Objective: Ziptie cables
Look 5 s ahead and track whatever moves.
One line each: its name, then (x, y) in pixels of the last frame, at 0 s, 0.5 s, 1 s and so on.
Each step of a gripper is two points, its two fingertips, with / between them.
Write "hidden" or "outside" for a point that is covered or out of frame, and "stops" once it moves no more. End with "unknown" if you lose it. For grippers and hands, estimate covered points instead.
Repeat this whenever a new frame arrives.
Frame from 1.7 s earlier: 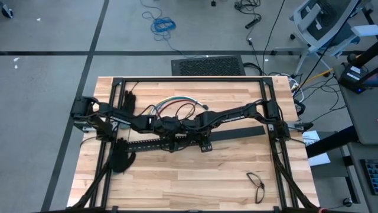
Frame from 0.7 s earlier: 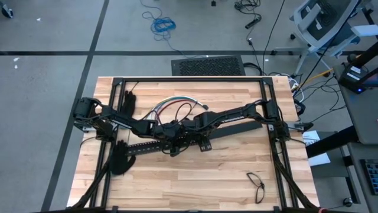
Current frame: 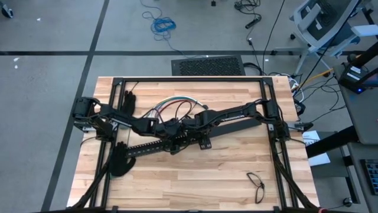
robot's left gripper: (186, 135)/(187, 144) (180, 131)/(181, 140) (168, 136)/(170, 145) (155, 136)/(158, 145) (149, 131)/(153, 141) (148, 137)/(151, 146) (141, 137)/(144, 146) (140, 135)/(143, 144) (144, 128)/(147, 137) (148, 122)/(150, 131) (156, 125)/(158, 134)

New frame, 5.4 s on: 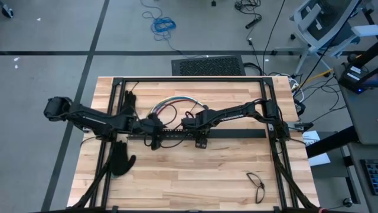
robot's left gripper: (167, 128)/(169, 137) (176, 128)/(177, 138) (179, 126)/(181, 136) (182, 128)/(183, 138) (182, 129)/(183, 138) (182, 129)/(183, 139) (185, 127)/(186, 137) (182, 129)/(183, 138) (173, 128)/(174, 135) (178, 127)/(180, 135) (177, 131)/(178, 139)

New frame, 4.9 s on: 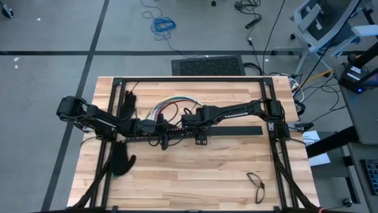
robot's left gripper: (178, 128)/(179, 136) (181, 129)/(182, 141) (182, 126)/(185, 137) stops
robot's right gripper: (199, 134)/(200, 124) (199, 131)/(200, 120) (199, 132)/(200, 122) (198, 136)/(199, 126) (196, 132)/(197, 121) (196, 129)/(196, 119) (195, 132)/(195, 122) (194, 136)/(194, 126) stops

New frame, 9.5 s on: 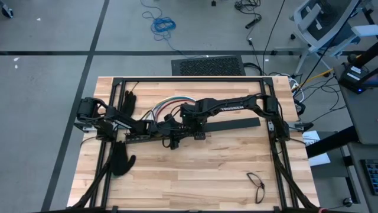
robot's left gripper: (183, 126)/(186, 137) (184, 124)/(187, 136) (187, 121)/(190, 131) (189, 131)/(189, 131) (190, 129)/(190, 129) (189, 131)/(189, 131) (189, 131)/(189, 131) (186, 130)/(186, 132) (185, 130)/(186, 132) (182, 124)/(184, 131) (182, 127)/(184, 136)

